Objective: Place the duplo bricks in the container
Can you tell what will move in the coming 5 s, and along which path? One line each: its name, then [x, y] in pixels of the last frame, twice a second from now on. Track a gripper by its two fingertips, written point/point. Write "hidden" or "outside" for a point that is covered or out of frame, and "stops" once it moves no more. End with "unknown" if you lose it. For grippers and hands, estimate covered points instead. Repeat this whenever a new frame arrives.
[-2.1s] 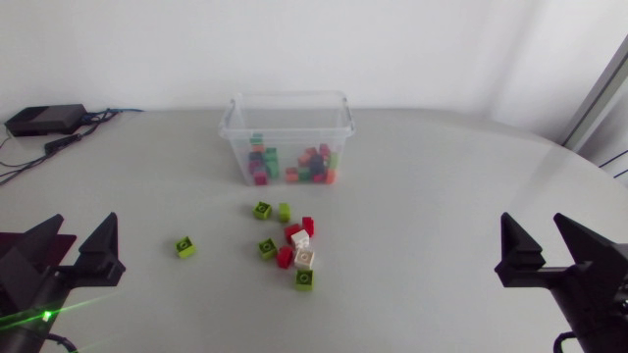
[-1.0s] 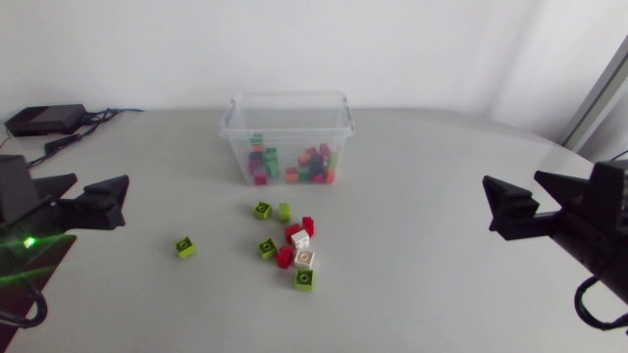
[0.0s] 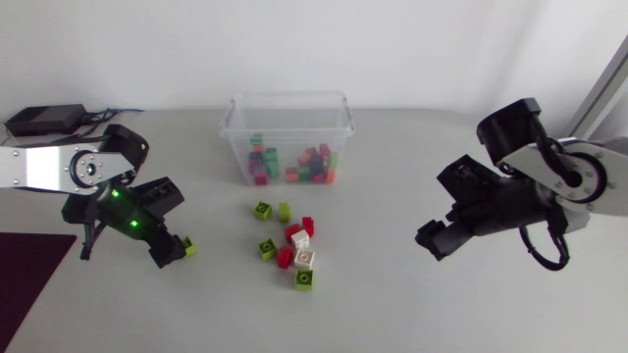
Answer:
lime green duplo brick: [185, 247] [185, 247] [190, 228] [198, 197] [209, 165] [222, 146] [235, 129] [256, 127] [276, 148] [291, 164] [291, 164]
lime green duplo brick: [304, 280] [304, 280] [304, 280] [304, 280] [304, 280] hidden hidden hidden hidden [320, 112] [313, 96]
robot's left gripper: [167, 234]/[186, 261] [180, 239]/[191, 262] [180, 252]/[184, 263] [195, 209]/[198, 219] [209, 167]/[213, 177] [218, 150]/[222, 159] [234, 136]/[239, 144] [256, 112]/[263, 117] [247, 111]/[268, 123] [239, 164]/[253, 193] [248, 214]/[256, 247]
robot's right gripper: [414, 247]/[446, 224] [383, 272]/[405, 237] [359, 302]/[373, 260] [332, 309]/[339, 266] [320, 305]/[325, 265] [309, 304]/[313, 269] [305, 294]/[307, 280] [324, 265]/[327, 251] [322, 191]/[328, 180] [314, 123]/[322, 116] [308, 105]/[317, 99]

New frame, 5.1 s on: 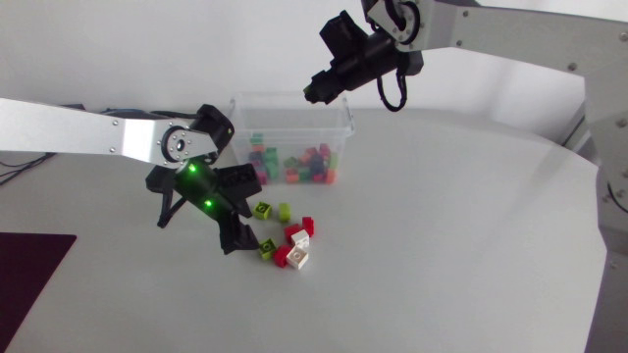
lime green duplo brick: [312, 93] [308, 144] hidden hidden hidden hidden hidden hidden [303, 165] stops
lime green duplo brick: [267, 248] [267, 248] [263, 239] [258, 231] [253, 214] [240, 166] [239, 134] [250, 117] [266, 145] [277, 171] [279, 175]
robot's left gripper: [250, 219]/[257, 253] [257, 234]/[265, 266] [266, 243]/[272, 266] [268, 247]/[271, 259] [250, 216]/[254, 227] [240, 170]/[247, 179] [237, 142]/[245, 150] [246, 116]/[256, 123] [257, 105]/[272, 112] [236, 135]/[260, 157] [250, 201]/[269, 225]
robot's right gripper: [306, 101]/[315, 95] [297, 109]/[318, 98] [311, 147]/[338, 126] [300, 236]/[324, 206] [298, 274]/[320, 241] [297, 276]/[317, 248] [297, 267]/[306, 255] [302, 261]/[310, 250] [318, 217]/[327, 208] [319, 133]/[329, 127] [309, 118]/[319, 113]

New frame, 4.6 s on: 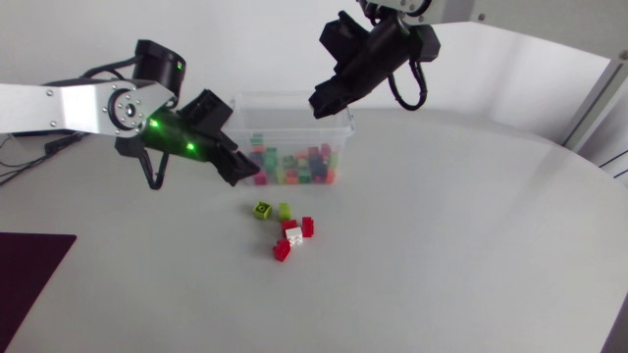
lime green duplo brick: [262, 210] [262, 210] hidden hidden hidden [251, 162] [253, 118] [254, 106] hidden [295, 162] [295, 162]
red duplo brick: [289, 228] [289, 228] [289, 228] [289, 228] [289, 228] [289, 228] [289, 228] [289, 228] hidden [327, 158] [323, 126]
red duplo brick: [308, 227] [308, 227] [308, 227] [308, 227] [308, 227] [308, 227] hidden [308, 227] [310, 226] [321, 223] [325, 222]
white duplo brick: [294, 236] [294, 236] [294, 236] [294, 236] [294, 236] [294, 236] [294, 236] [294, 236] hidden [334, 173] [329, 139]
robot's left gripper: [238, 153]/[261, 177] [251, 205]/[271, 227] [255, 206]/[272, 221] [260, 210]/[267, 217] [250, 201]/[258, 208] [246, 163]/[255, 171] [249, 111]/[259, 118] [253, 109]/[263, 115] [247, 105]/[271, 117] [230, 117]/[257, 134] [253, 195]/[275, 221]
robot's right gripper: [315, 121]/[325, 115] [308, 114]/[318, 109] [302, 109]/[318, 103] [306, 125]/[333, 109] [299, 203]/[310, 168] [307, 250]/[308, 215] [299, 252]/[297, 218] [295, 249]/[292, 219] [294, 251]/[293, 234] [315, 211]/[315, 193] [321, 143]/[328, 126]

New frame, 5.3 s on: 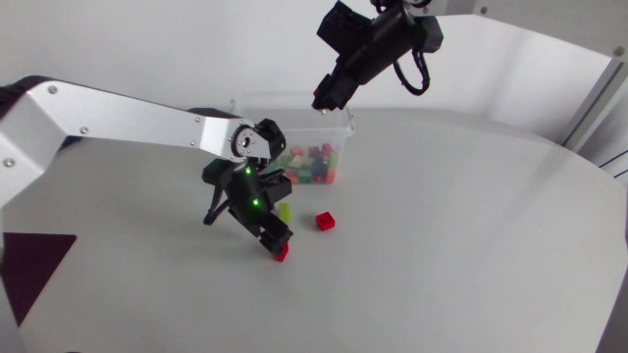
red duplo brick: [280, 250] [279, 251] [267, 208] [255, 165] [263, 119] [271, 74] hidden [289, 167] [289, 167] hidden hidden
red duplo brick: [320, 95] hidden hidden [313, 145] [311, 148] [308, 151] stops
red duplo brick: [325, 222] [325, 222] [325, 222] [325, 222] [325, 222] [325, 222] [325, 222] [325, 222] [325, 221] [335, 201] [345, 181]
white duplo brick: [325, 106] [324, 83] [312, 124] [300, 165] stops
robot's left gripper: [257, 239]/[279, 260] [274, 252]/[286, 263] [266, 234]/[274, 240] [249, 168]/[257, 173] [257, 94]/[266, 97] [267, 74]/[278, 78] [242, 98]/[272, 110] [240, 167]/[267, 185] [257, 201]/[282, 220] [268, 196]/[282, 223] [279, 205]/[282, 233]
robot's right gripper: [314, 111]/[326, 97] [315, 85]/[330, 74] [305, 76]/[320, 66] [300, 111]/[325, 95] [328, 121]/[358, 100] [327, 190]/[354, 167] [316, 222]/[341, 199] [315, 232]/[339, 212] [322, 229]/[330, 222] [336, 218]/[345, 211] [341, 197]/[350, 190]

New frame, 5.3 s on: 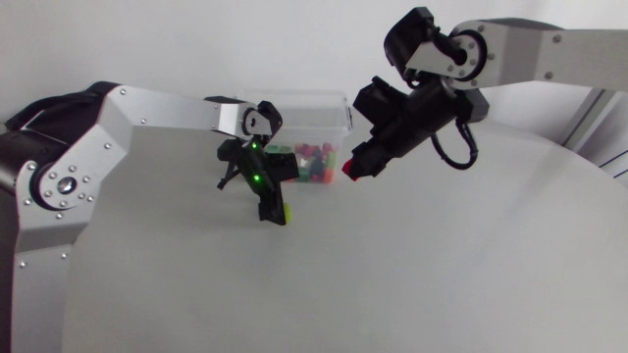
lime green duplo brick: [285, 213] [287, 220] [280, 217] [266, 159] [267, 139] [277, 145] [287, 151] stops
red duplo brick: [351, 169] [347, 136] [327, 80] [305, 89] [300, 104] [306, 124] [313, 143] [315, 151] stops
robot's left gripper: [280, 205]/[283, 229] [283, 222]/[283, 231] [275, 221]/[276, 232] [265, 166]/[268, 178] [252, 93]/[260, 102] [257, 62]/[267, 67] [258, 93]/[283, 105] [209, 90]/[242, 105] [172, 82]/[212, 99] [124, 85]/[174, 105] [71, 102]/[134, 124]
robot's right gripper: [350, 180]/[359, 173] [346, 146]/[356, 139] [323, 92]/[334, 87] [302, 83]/[313, 79] [290, 107]/[316, 95] [332, 90]/[367, 75] [372, 108]/[410, 89] [422, 97]/[471, 73] [474, 111]/[534, 88] [501, 140]/[567, 118] [522, 170]/[593, 151]

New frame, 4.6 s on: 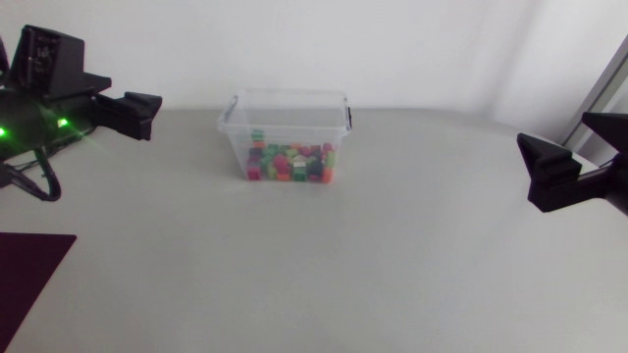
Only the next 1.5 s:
robot's left gripper: [115, 87]/[167, 107] [61, 110]/[125, 131] [52, 160]/[117, 174] [77, 210]/[134, 216]
robot's right gripper: [508, 143]/[576, 122] [524, 176]/[596, 157] [512, 201]/[580, 189] [493, 217]/[551, 214]

